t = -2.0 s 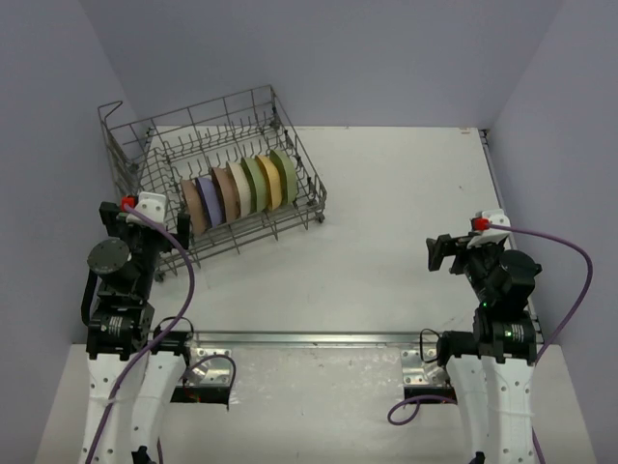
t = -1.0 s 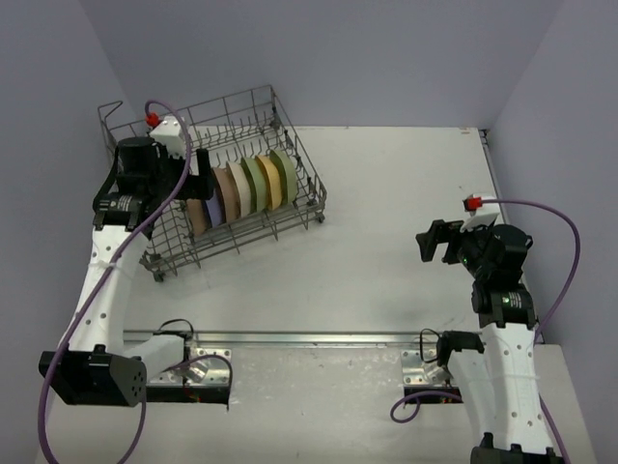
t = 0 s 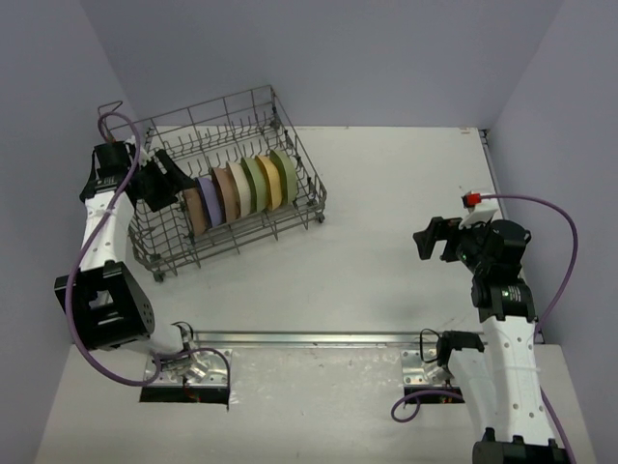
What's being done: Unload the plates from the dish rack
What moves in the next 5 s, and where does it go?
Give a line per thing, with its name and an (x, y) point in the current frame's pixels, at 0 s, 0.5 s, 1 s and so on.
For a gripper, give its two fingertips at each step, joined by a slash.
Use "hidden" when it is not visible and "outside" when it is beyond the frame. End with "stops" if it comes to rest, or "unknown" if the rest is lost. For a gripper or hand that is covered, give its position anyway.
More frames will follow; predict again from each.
brown square plate: (193, 207) (193, 207) (194, 208) (190, 201) (206, 177) (245, 141) (296, 230) (314, 248) (323, 247) (334, 239) (352, 223)
robot's left gripper: (179, 196)/(195, 185) (189, 198)/(197, 190) (193, 193)/(193, 193) (187, 187)/(187, 187) (184, 176)/(184, 176) (234, 150)/(234, 150) (292, 262)/(292, 262) (301, 280)/(301, 280) (307, 279)/(307, 279) (318, 273)/(318, 273) (316, 236)/(313, 271)
robot's right gripper: (415, 233)/(447, 229) (415, 233)/(447, 229) (414, 231)/(446, 227) (414, 231)/(445, 227) (414, 229)/(446, 225) (411, 221)/(440, 220) (406, 210)/(430, 212) (375, 228)/(395, 227) (352, 242)/(370, 237) (346, 249)/(353, 248) (357, 239)/(357, 239)

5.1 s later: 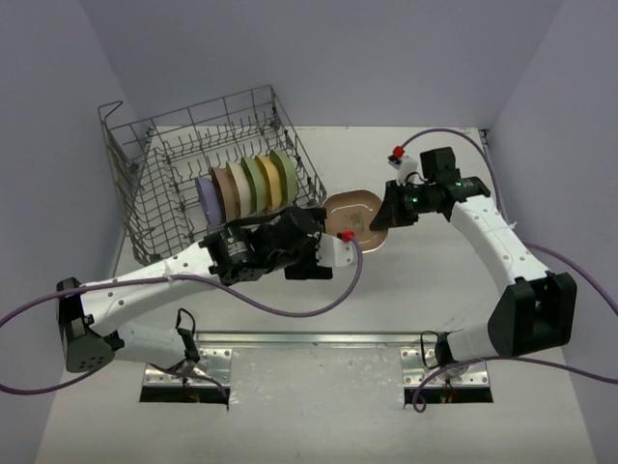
brown square plate: (354, 221) (403, 201) (417, 202) stops
purple square plate: (209, 201) hidden (209, 201) (209, 201) (209, 201) (210, 201) (210, 201) (209, 195) (215, 179) (255, 171) (308, 233)
robot's left gripper: (309, 221)/(311, 257) (213, 128)/(247, 143) (198, 173)/(227, 174) (190, 187)/(214, 181) (204, 195)/(221, 189) (210, 199)/(220, 195) (211, 197)/(217, 195) (214, 194)/(214, 194) (210, 167)/(210, 167) (274, 189)/(274, 189) (303, 270)/(303, 270)
robot's right gripper: (371, 227)/(372, 227) (433, 211)/(433, 211) (437, 210)/(441, 210) (438, 208)/(457, 210) (431, 174)/(459, 175) (420, 170)/(446, 172) (418, 172)/(444, 174) (417, 177)/(442, 179) (410, 181)/(436, 181) (398, 177)/(420, 180) (370, 217)/(391, 215)

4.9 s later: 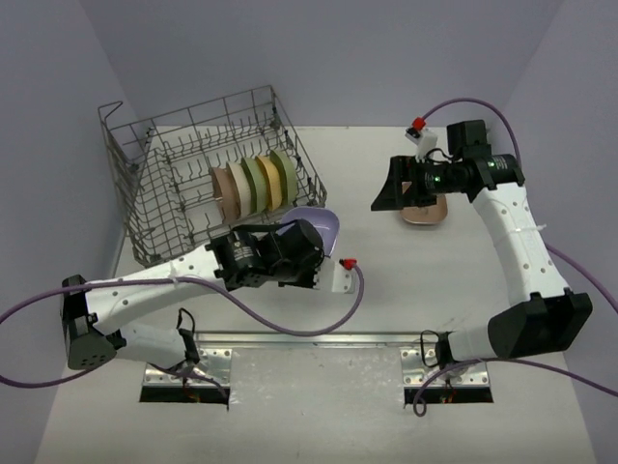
purple square plate: (308, 235) (310, 226) (318, 243) (327, 252) (352, 237) (404, 206) (426, 204) (427, 196) (431, 204) stops
robot's left gripper: (307, 265)/(307, 265) (312, 257)/(312, 257) (316, 273)/(316, 273) (317, 280)/(317, 280) (327, 261)/(306, 289) (298, 154)/(315, 197) (212, 138)/(253, 154) (209, 157)/(248, 170) (199, 166)/(237, 171) (209, 188)/(227, 185) (215, 192)/(226, 186)
robot's right gripper: (373, 207)/(395, 204) (362, 225)/(384, 225) (339, 233)/(354, 218) (341, 245)/(348, 236) (348, 241)/(348, 241) (423, 207)/(423, 207) (444, 216)/(444, 216) (442, 204)/(443, 205) (436, 199)/(455, 205) (429, 177)/(451, 179) (426, 188)/(447, 190)

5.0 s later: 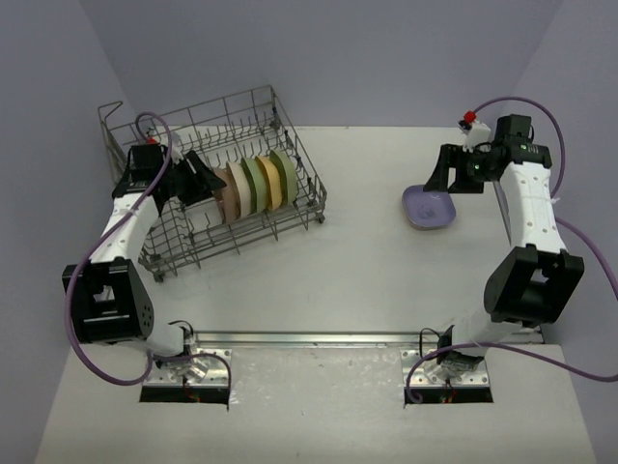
brown square plate: (223, 195) (225, 194) (223, 181) (229, 150) (287, 203) (319, 226) (329, 248) (329, 249) (413, 207) (435, 201) (432, 199)
robot's left gripper: (215, 191)/(226, 185) (228, 188)/(231, 185) (229, 180)/(229, 180) (230, 145)/(230, 145) (308, 249)/(308, 249) (303, 252)/(303, 252) (307, 269)/(307, 269) (308, 266)/(305, 271) (309, 212)/(303, 252) (295, 191)/(307, 232) (291, 189)/(306, 229)
robot's right gripper: (425, 188)/(446, 190) (423, 191)/(443, 193) (421, 192)/(441, 195) (414, 181)/(434, 183) (388, 184)/(406, 184) (363, 215)/(378, 213) (338, 225)/(350, 215) (343, 231)/(343, 231) (433, 201)/(433, 201) (455, 197)/(455, 197) (450, 193)/(450, 193)

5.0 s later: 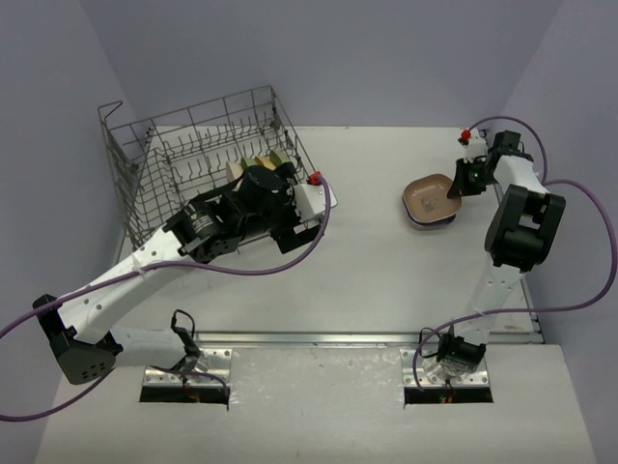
brown square plate: (428, 208) (427, 209) (424, 216) (427, 220) stops
purple square plate: (429, 206) (428, 207) (424, 215) (428, 219) (433, 221) stops
brown square plate: (432, 199) (428, 204) (424, 212) (428, 218) (433, 219) stops
cream square plate: (238, 189) (238, 189) (238, 189) (238, 189) hidden (238, 189) (238, 189) (238, 189) (238, 185) (238, 161) (295, 153)
robot's left gripper: (291, 189)/(306, 229) (291, 190)/(306, 229) (289, 189)/(305, 228) (281, 185)/(300, 222) (274, 179)/(297, 213) (224, 159)/(256, 172) (221, 190)/(236, 183) (234, 186)/(241, 180) (243, 177)/(243, 177) (241, 158)/(241, 158) (304, 180)/(304, 180)
robot's right gripper: (449, 195)/(449, 195) (443, 201)/(443, 201) (440, 214)/(440, 214) (440, 221)/(444, 222) (447, 201)/(460, 203) (438, 190)/(460, 190) (414, 197)/(444, 191) (412, 201)/(441, 197) (411, 203)/(440, 199) (409, 204)/(437, 201) (411, 192)/(439, 188)

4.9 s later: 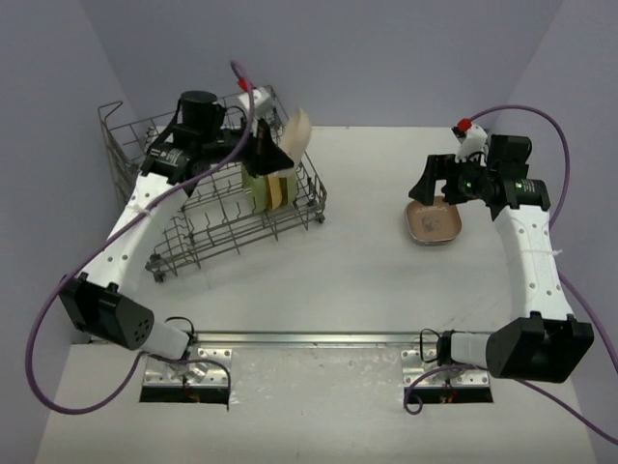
cream square plate: (293, 142) (313, 222) (334, 269) (341, 276) (367, 256) (427, 214) (431, 214) (431, 216) stops
robot's left gripper: (293, 161)/(293, 161) (306, 267)/(306, 267) (315, 293)/(315, 293) (319, 296)/(319, 296) (326, 253)/(312, 290) (266, 144)/(297, 176) (263, 160)/(295, 187) (259, 163)/(291, 189) (221, 173)/(245, 174) (237, 181)/(249, 172) (250, 175)/(255, 168)
robot's right gripper: (411, 193)/(440, 189) (388, 214)/(411, 209) (358, 250)/(373, 236) (354, 255)/(357, 251) (376, 240)/(376, 240) (449, 209)/(449, 209) (454, 211)/(454, 211) (446, 209)/(463, 209) (453, 176)/(478, 174) (418, 219)/(448, 213) (419, 220)/(449, 214)

